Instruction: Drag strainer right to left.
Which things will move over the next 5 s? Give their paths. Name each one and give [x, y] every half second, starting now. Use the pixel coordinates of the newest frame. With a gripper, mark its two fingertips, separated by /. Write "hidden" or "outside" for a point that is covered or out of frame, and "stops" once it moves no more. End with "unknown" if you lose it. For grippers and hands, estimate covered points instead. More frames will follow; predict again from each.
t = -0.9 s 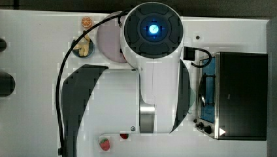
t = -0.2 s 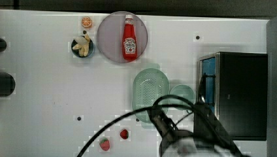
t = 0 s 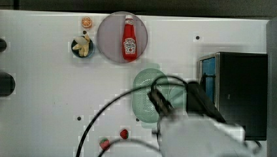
green oval strainer: [151, 95] [151, 95] [151, 95] [150, 97] [146, 95] [135, 95] [120, 96] [107, 93] [93, 91] [76, 90] [63, 90]
gripper: [177, 127]/[157, 99] [158, 110]/[148, 90] [148, 106]/[143, 86] [144, 100]/[142, 83] [137, 106]/[135, 89] [123, 105]/[122, 88] [105, 106]/[104, 89] [95, 102]/[95, 85] [81, 99]/[81, 82] [65, 97]/[66, 79] [51, 98]/[52, 81]

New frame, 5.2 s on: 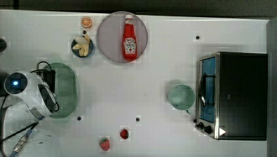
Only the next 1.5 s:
gripper: [47, 97]/[48, 79] [54, 109]/[54, 92] [60, 95]/[52, 73] [166, 91]/[150, 59]

